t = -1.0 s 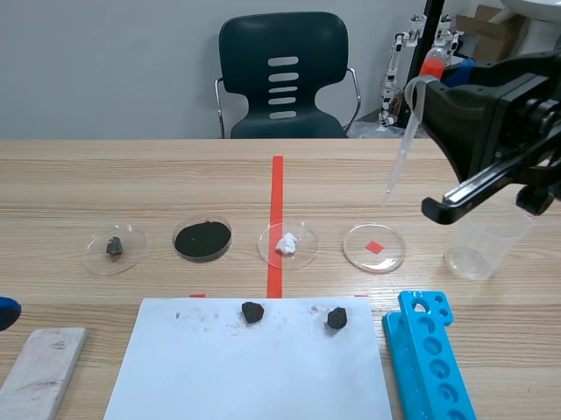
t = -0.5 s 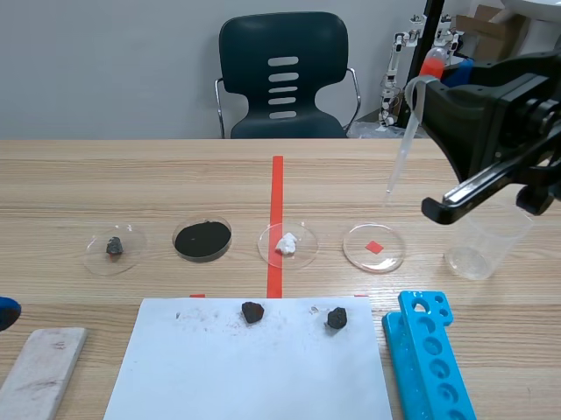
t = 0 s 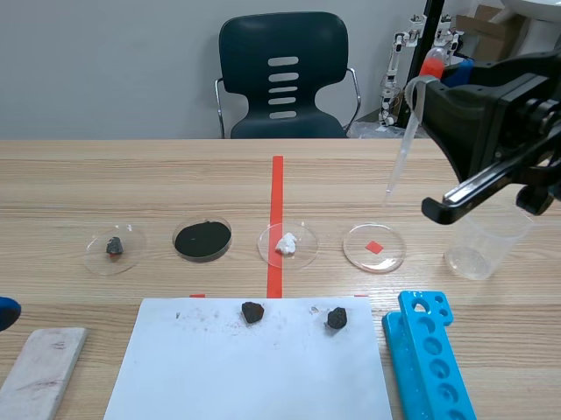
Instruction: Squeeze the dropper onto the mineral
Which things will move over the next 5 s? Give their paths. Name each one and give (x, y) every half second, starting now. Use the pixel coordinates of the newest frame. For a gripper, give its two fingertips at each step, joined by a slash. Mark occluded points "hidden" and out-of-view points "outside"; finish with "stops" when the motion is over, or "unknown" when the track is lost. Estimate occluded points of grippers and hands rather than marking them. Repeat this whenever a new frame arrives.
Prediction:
clear plastic dropper with red tape: (415, 119) (415, 119) (415, 110) (390, 119) (349, 150) (318, 164) (291, 175) (287, 182) stops
robot's right gripper: (419, 89)/(431, 83) (419, 89)/(431, 83) (433, 87)/(444, 82) (390, 99)/(400, 96) (349, 129)/(357, 126) (318, 138)/(325, 135) (284, 150)/(292, 147) (284, 158)/(291, 156) (285, 161)/(291, 159) stops

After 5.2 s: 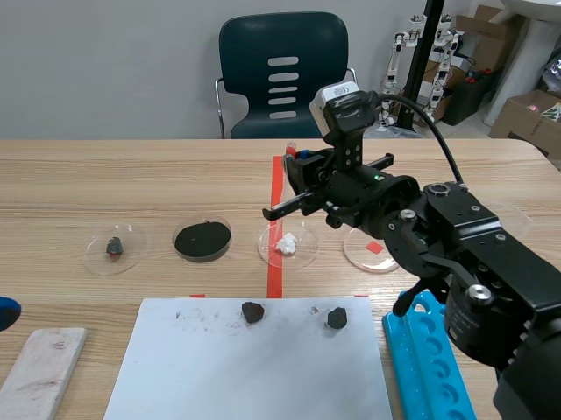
clear plastic dropper with red tape: (286, 184) (286, 184) (286, 184) (310, 149) (341, 148) (372, 147) (379, 147) stops
robot's right gripper: (287, 160)/(289, 160) (287, 160)/(289, 160) (287, 161)/(289, 160) (312, 121)/(313, 121) (370, 103)/(372, 102) (387, 107)/(389, 106) stops

